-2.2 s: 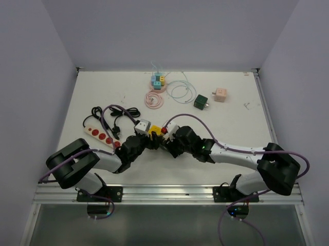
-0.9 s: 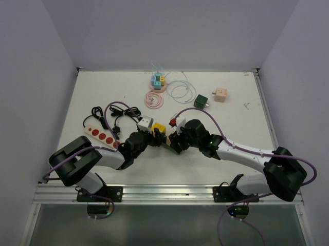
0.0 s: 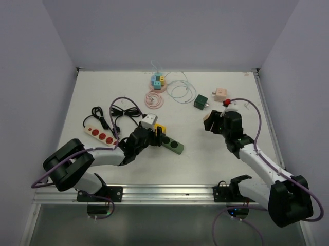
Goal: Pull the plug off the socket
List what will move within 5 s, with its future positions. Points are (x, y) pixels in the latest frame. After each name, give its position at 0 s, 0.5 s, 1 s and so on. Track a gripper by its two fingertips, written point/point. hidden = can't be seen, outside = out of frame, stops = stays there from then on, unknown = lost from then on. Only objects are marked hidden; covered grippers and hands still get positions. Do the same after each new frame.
beige cube adapter: (210, 120) (220, 114) (216, 107) (216, 107) (218, 109) (221, 110) stops
yellow cube adapter: (159, 130) (158, 131) (156, 132) (156, 132) (155, 133) (154, 134) (150, 136) (149, 134) (148, 134) (150, 130) (147, 133)
green power strip: (165, 140) (163, 142) (161, 143) (161, 143) (160, 144) (159, 145) (156, 146) (156, 144) (155, 144) (157, 141) (155, 140)
robot's left gripper: (154, 131)/(165, 134) (153, 131)/(163, 135) (150, 133)/(161, 136) (150, 133)/(161, 136) (150, 134)/(160, 137) (149, 134)/(159, 138) (145, 136)/(155, 139) (145, 133)/(155, 136) (144, 133)/(154, 136) (145, 129)/(155, 133) (142, 131)/(150, 133)
robot's right gripper: (205, 122)/(215, 123) (216, 112)/(220, 119) (214, 100)/(219, 110) (217, 104)/(224, 116) (221, 104)/(230, 116) (186, 126)/(197, 128) (171, 145)/(181, 148) (162, 149)/(169, 153) (160, 147)/(163, 150) (162, 144)/(165, 147) (163, 141)/(166, 143)

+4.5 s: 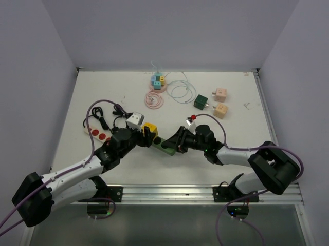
yellow cube adapter: (150, 130) (147, 133) (147, 133) (149, 132) (148, 132) (146, 132) (147, 129) (141, 126) (136, 121) (129, 113) (125, 116)
green power strip: (157, 141) (155, 140) (156, 140) (157, 139) (157, 139) (156, 139) (158, 138) (159, 138) (153, 133) (135, 117) (124, 113)
robot's left gripper: (145, 129)/(155, 133) (141, 131)/(149, 133) (140, 131)/(148, 133) (144, 130)/(153, 134) (142, 130)/(151, 133) (140, 130)/(148, 133) (144, 129)/(153, 133) (131, 122)/(140, 123) (133, 122)/(142, 123) (123, 113)/(133, 113) (120, 117)/(130, 116)
robot's right gripper: (162, 144)/(165, 147) (163, 141)/(166, 143) (163, 140)/(166, 143) (164, 141)/(167, 144) (164, 140)/(167, 143) (164, 140)/(166, 142) (165, 139)/(168, 142) (168, 142)/(170, 144) (164, 138)/(166, 140) (135, 118)/(138, 121) (126, 118)/(134, 125)

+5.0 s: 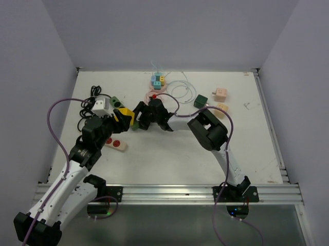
yellow cube adapter: (125, 116) (132, 118) (157, 121) (194, 113) (206, 115) (203, 115) (197, 114) (197, 113) (197, 113) (197, 113) hidden
robot's left gripper: (120, 117)/(131, 116) (121, 118)/(132, 117) (147, 123)/(156, 123) (193, 114)/(200, 113) (202, 116)/(210, 114) (197, 116)/(207, 113) (193, 110)/(205, 110) (162, 90)/(180, 93) (113, 105)/(134, 105) (110, 107)/(131, 108) (115, 108)/(135, 110)
robot's right gripper: (126, 119)/(134, 125) (139, 124)/(151, 131) (190, 108)/(205, 113) (214, 112)/(228, 119) (214, 111)/(227, 119) (213, 112)/(226, 119) (212, 110)/(224, 117) (201, 108)/(213, 113) (163, 88)/(175, 88) (151, 87)/(163, 86) (151, 87)/(162, 87)

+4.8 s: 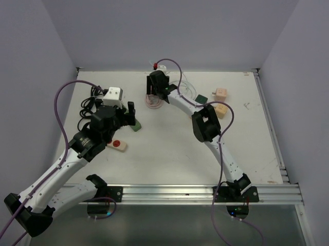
round pink socket hub: hidden (155, 81) (155, 82) (155, 82) (155, 82) (155, 82) (158, 106) (160, 127) (160, 132) stops
coiled pink cord: (154, 100) (157, 98) (158, 98) (158, 98) hidden hidden hidden (174, 143) (176, 148) stops
small teal plug: hidden hidden hidden hidden (157, 80) (158, 81) (161, 105) (164, 127) (166, 131) hidden hidden
small yellow plug: hidden hidden hidden hidden (158, 75) (158, 75) hidden hidden (164, 124) stops
small blue plug: hidden (150, 79) (150, 80) (150, 80) hidden hidden hidden (157, 125) (159, 131) stops
coiled light-blue cable: (181, 90) (179, 87) (178, 86) (178, 86) (178, 86) (178, 86) (176, 92) (173, 100) (171, 106) stops
robot's left gripper: (114, 108)/(134, 110) (116, 108)/(136, 111) (116, 108)/(135, 111) (115, 108)/(135, 110) (115, 108)/(135, 111) (115, 108)/(135, 111) (114, 108)/(134, 110) (116, 108)/(136, 111) (128, 118)/(146, 121) (139, 117)/(155, 120) (148, 114)/(159, 117)
robot's right gripper: (150, 90)/(162, 89) (154, 86)/(157, 85) (155, 95)/(156, 95) (150, 101)/(159, 98) (145, 100)/(154, 96) (151, 100)/(154, 98) (158, 116)/(160, 115) (166, 149)/(172, 145) (163, 142)/(173, 134) (164, 136)/(174, 127) (164, 134)/(173, 126)

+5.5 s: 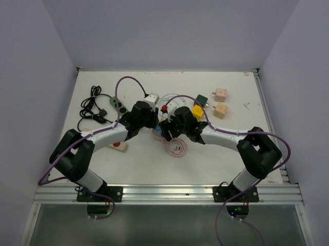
robot's left gripper: (154, 119)/(158, 120) (156, 119)/(158, 120) (157, 120)/(158, 120) (158, 120)/(158, 120) (160, 119)/(160, 119) (160, 120)/(160, 120) (163, 120)/(163, 120) (162, 120)/(162, 120) (160, 121)/(160, 121) (158, 122)/(159, 122) (155, 123)/(160, 124)
robot's right gripper: (162, 134)/(171, 127) (164, 133)/(169, 128) (165, 131)/(170, 127) (163, 133)/(169, 128) (168, 128)/(173, 125) (165, 134)/(170, 129) (170, 130)/(176, 126) (166, 134)/(172, 129) (171, 128)/(178, 124) (210, 121)/(217, 123) (213, 113)/(220, 119)

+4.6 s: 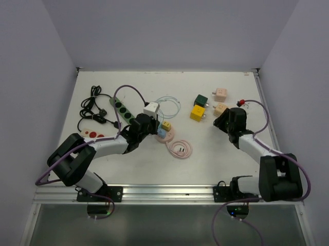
round pink socket hub: (164, 134) (164, 134) (164, 134) (164, 135) (164, 135) (165, 135) (166, 134) (167, 135) (169, 134) (170, 132) (171, 132)
small yellow plug: (167, 126) (167, 126) (167, 126) (166, 127) (166, 127) (166, 126) (168, 125) hidden hidden (177, 109) (200, 108)
robot's right gripper: (216, 120)/(222, 124) (212, 112)/(221, 119) (206, 105)/(215, 109) (170, 126)/(178, 122) (165, 129)/(170, 124) (165, 128)/(169, 125) (169, 125)/(173, 123) (168, 130)/(172, 127) (171, 126)/(175, 124) (166, 116)/(170, 115) (203, 110)/(208, 111)

